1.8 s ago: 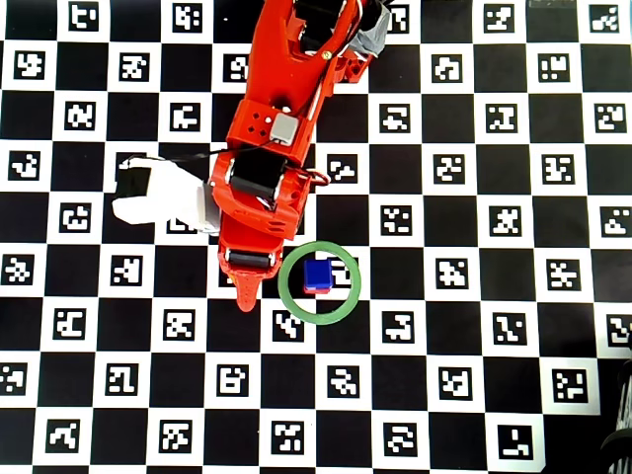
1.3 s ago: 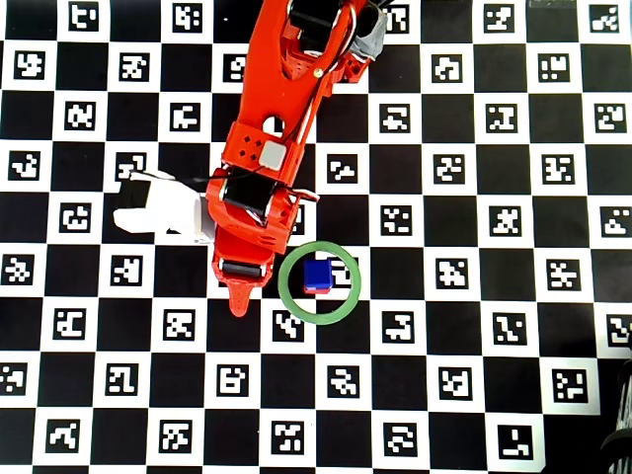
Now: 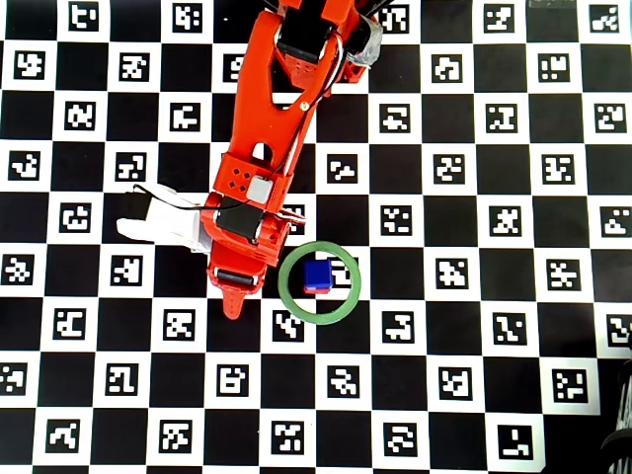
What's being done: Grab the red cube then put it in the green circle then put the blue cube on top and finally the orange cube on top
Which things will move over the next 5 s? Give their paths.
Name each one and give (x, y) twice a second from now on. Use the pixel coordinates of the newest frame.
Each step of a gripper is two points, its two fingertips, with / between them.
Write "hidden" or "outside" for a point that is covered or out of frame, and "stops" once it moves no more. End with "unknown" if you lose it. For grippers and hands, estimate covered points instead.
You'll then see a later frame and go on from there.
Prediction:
red robot gripper: (231, 317)/(246, 264) (229, 317)/(246, 264) (226, 314)/(249, 264) (220, 310)/(252, 264) (212, 307)/(252, 264) (207, 303)/(253, 265) (225, 290)/(254, 266) (237, 282)/(255, 265) stops

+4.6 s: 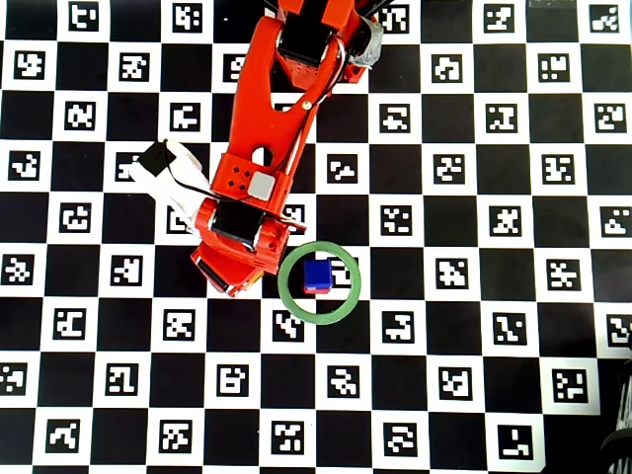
orange cube: (245, 273) (240, 273) (260, 278) (298, 276) hidden hidden hidden hidden hidden hidden hidden
red robot gripper: (236, 281)/(254, 263) (232, 283)/(249, 262) (252, 290)/(266, 266) (294, 290)/(300, 263) (321, 284)/(322, 257) (320, 271)/(322, 245) (324, 286)/(327, 261) (313, 293)/(317, 267) (310, 292)/(314, 266) stops

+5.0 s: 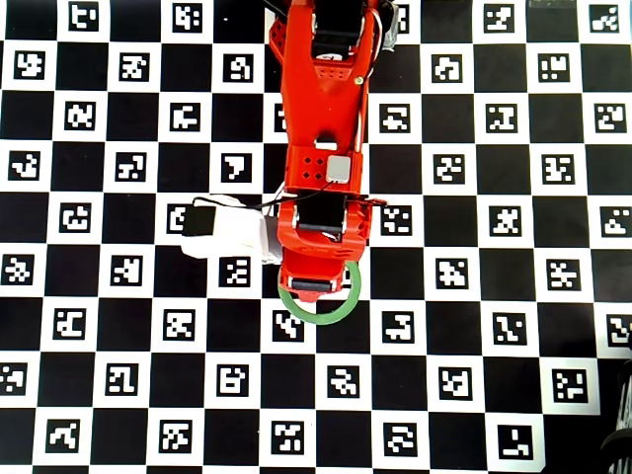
red robot gripper: (312, 288)/(316, 262) (315, 285)/(318, 259) (316, 283)/(320, 256) (316, 282)/(320, 256) (316, 283)/(320, 257) (317, 284)/(321, 258) (315, 293)/(321, 257) (313, 304)/(321, 256) (311, 318)/(321, 254) (313, 310)/(321, 249) (314, 303)/(322, 244)

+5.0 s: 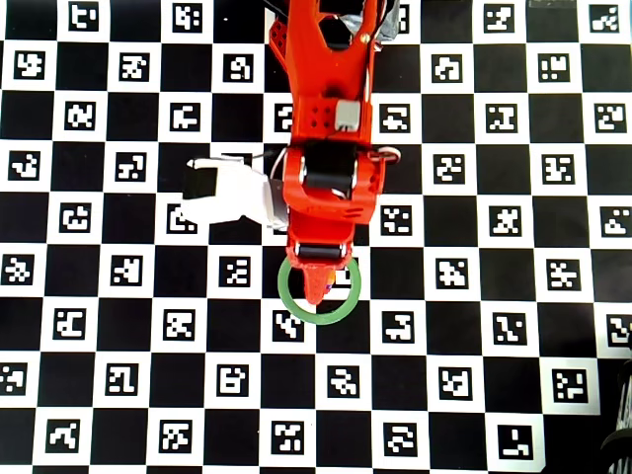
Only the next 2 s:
red robot gripper: (314, 303)/(322, 244) (297, 249)/(298, 216) (279, 195)/(274, 188) (301, 185)/(293, 180) (324, 175)/(312, 173)

